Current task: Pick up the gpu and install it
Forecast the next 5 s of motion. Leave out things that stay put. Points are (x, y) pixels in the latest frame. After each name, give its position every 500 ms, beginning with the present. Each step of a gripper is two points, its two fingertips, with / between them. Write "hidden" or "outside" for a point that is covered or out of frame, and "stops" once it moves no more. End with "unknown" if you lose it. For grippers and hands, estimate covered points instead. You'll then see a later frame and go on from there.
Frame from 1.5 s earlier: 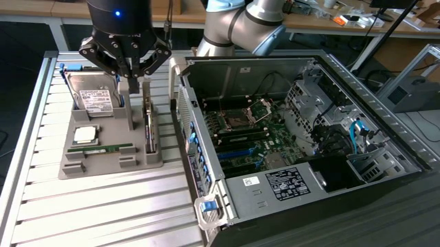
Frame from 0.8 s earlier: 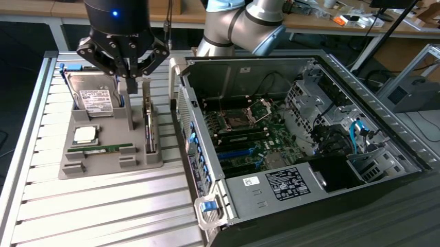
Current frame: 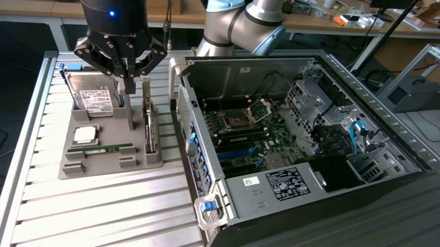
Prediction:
gripper: (131, 89)/(130, 89) (129, 90)/(129, 90) (128, 90)/(128, 90) (126, 90)/(126, 90) (126, 90)/(125, 90) (126, 90)/(125, 90) (126, 90)/(125, 90) (131, 90)/(120, 90) stops

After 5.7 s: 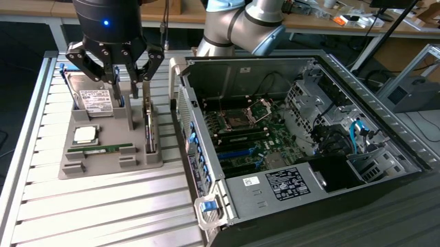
gripper: (135, 94)/(119, 95) (135, 97)/(119, 98) (135, 102)/(120, 103) (136, 105)/(121, 105) (136, 105)/(121, 106) (136, 106)/(121, 107) stops

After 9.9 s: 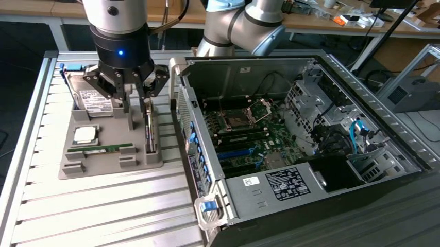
gripper: (143, 108)/(128, 109) (146, 108)/(132, 109) (148, 109)/(134, 110) (149, 110)/(135, 110) (149, 110)/(135, 111) (149, 111)/(136, 111) (150, 111)/(136, 112) stops

